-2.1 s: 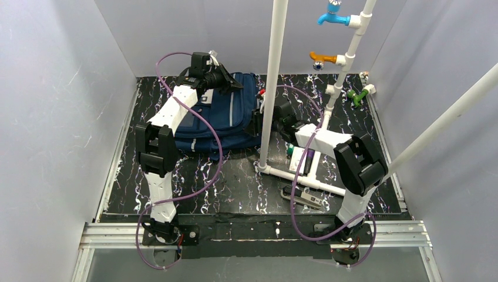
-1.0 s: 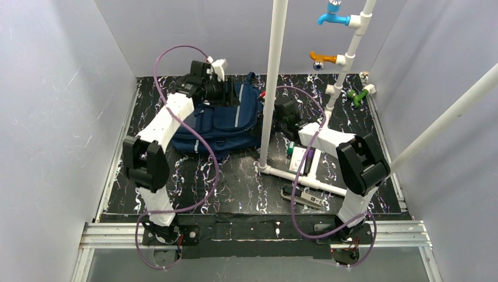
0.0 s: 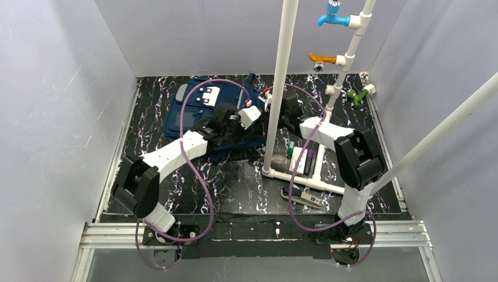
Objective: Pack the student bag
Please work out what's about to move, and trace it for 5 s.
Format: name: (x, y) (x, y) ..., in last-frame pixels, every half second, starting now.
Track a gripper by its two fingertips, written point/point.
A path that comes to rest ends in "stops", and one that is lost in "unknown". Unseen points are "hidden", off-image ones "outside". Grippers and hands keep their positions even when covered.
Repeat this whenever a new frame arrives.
navy blue backpack: (216, 118) (216, 118) (212, 122) (207, 127) (208, 128) (208, 128) (208, 129) (208, 129) stops
left gripper: (252, 132)/(247, 137) (250, 130)/(245, 135) (232, 137)/(227, 142) (215, 148)/(210, 152) (221, 145)/(216, 150) (222, 145)/(216, 150) (220, 147)/(214, 152) (218, 149)/(213, 154) (220, 151)/(213, 157) (228, 150)/(221, 157) (250, 143)/(244, 149)
right gripper: (261, 128)/(265, 131) (261, 128)/(265, 131) (265, 123)/(270, 126) (274, 115)/(280, 119) (250, 125)/(255, 130) (247, 132)/(253, 136) (249, 127)/(254, 131) (250, 123)/(254, 127) (253, 124)/(257, 127) stops

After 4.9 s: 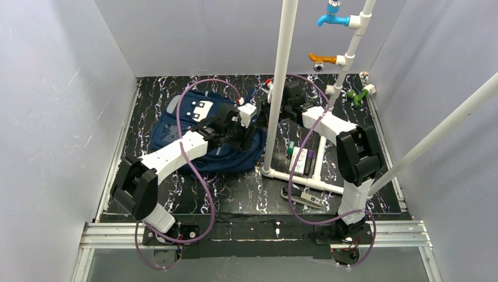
navy blue backpack: (206, 132) (206, 132) (207, 135) (203, 137) (201, 139) (199, 139) (195, 142) stops
left gripper: (252, 143)/(245, 150) (244, 142)/(238, 146) (227, 157)/(222, 161) (216, 164)/(211, 168) (210, 168)/(205, 172) (207, 171)/(202, 174) (210, 174)/(205, 178) (212, 177)/(207, 181) stops
right gripper: (256, 125)/(260, 128) (256, 125)/(260, 128) (254, 120)/(258, 123) (246, 119)/(250, 123) (238, 117)/(243, 120) (233, 114)/(237, 117) (240, 106)/(247, 111) (240, 105)/(250, 110) (226, 118)/(236, 124) (224, 120)/(236, 126) (236, 127)/(245, 132)

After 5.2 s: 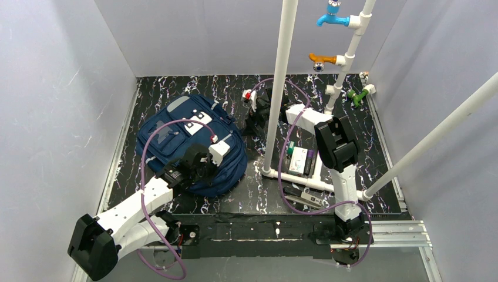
navy blue backpack: (192, 144) (192, 144) (192, 144) (192, 144) (193, 144) (197, 140) (203, 132) (205, 129) (206, 129) (212, 125) (219, 119)
left gripper: (214, 177)/(209, 181) (214, 177)/(209, 181) (214, 177)/(209, 181) (214, 177)/(209, 181) (216, 175)/(212, 179) (225, 165)/(220, 168) (236, 140)/(231, 144) (230, 136)/(224, 142) (198, 147)/(194, 152) (207, 144)/(203, 149) (217, 138)/(214, 142)
right gripper: (241, 131)/(249, 135) (235, 124)/(241, 134) (233, 126)/(238, 134) (233, 130)/(238, 135) (235, 130)/(239, 133) (241, 128)/(245, 131) (243, 126)/(247, 129) (243, 121)/(247, 125) (243, 121)/(247, 124) (249, 123)/(253, 126) (255, 131)/(259, 134)

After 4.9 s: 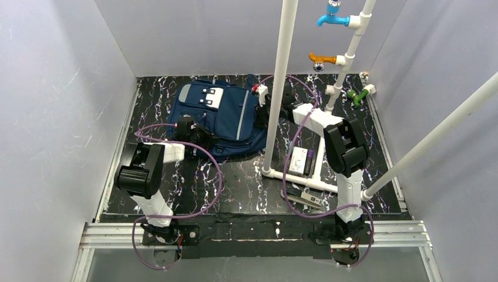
navy blue backpack: (218, 120) (222, 117) (227, 116) stops
left gripper: (216, 138)/(213, 143) (220, 137)/(217, 142) (226, 138)/(223, 142) (231, 139)/(227, 144) (232, 138)/(221, 146) (230, 133)/(220, 141) (250, 123)/(243, 129) (261, 125)/(256, 128) (255, 123)/(251, 125) (250, 121)/(247, 122) (250, 121)/(246, 123)
right gripper: (255, 125)/(259, 129) (252, 140)/(257, 143) (248, 143)/(254, 146) (245, 143)/(251, 147) (241, 145)/(249, 149) (251, 138)/(257, 142) (278, 118)/(280, 127) (284, 120)/(287, 135) (294, 153)/(305, 173) (302, 180)/(318, 204) (301, 179)/(314, 203)

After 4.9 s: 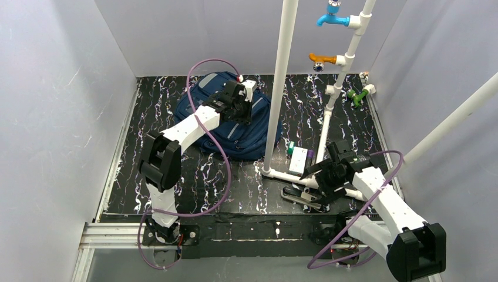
navy blue backpack: (228, 116) (228, 117) (227, 118) (227, 120) (229, 124) stops
black and beige stapler: (303, 198) (301, 199) (300, 200) (302, 199) (300, 169) (289, 137) (273, 119) (261, 114) (254, 118) stops
left gripper: (250, 122)/(246, 123) (249, 121)/(245, 123) (248, 121)/(244, 123) (247, 123)/(243, 124) (241, 119)/(238, 120) (237, 115)/(233, 117) stops
right gripper: (300, 178)/(314, 203) (305, 186)/(314, 205) (308, 192)/(313, 206) (306, 191)/(313, 200) (303, 160)/(311, 167) (292, 129)/(298, 135) (276, 112)/(281, 119) (267, 108)/(270, 116) (258, 112)/(261, 120) (252, 114)/(256, 122) (249, 114)/(254, 122)

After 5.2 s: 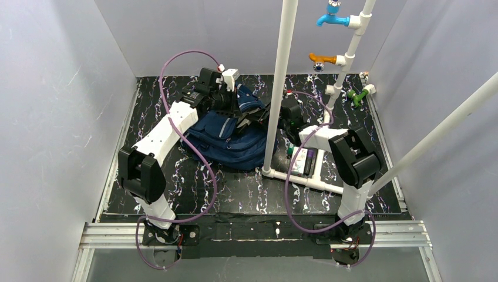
right gripper: (249, 114)/(254, 122) (244, 115)/(249, 122) (245, 115)/(251, 122) (247, 115)/(254, 123) (252, 116)/(258, 124) (267, 125)/(275, 134) (292, 160)/(308, 168) (287, 163)/(306, 173) (288, 165)/(306, 174) (290, 167)/(306, 174) (295, 169)/(307, 175)

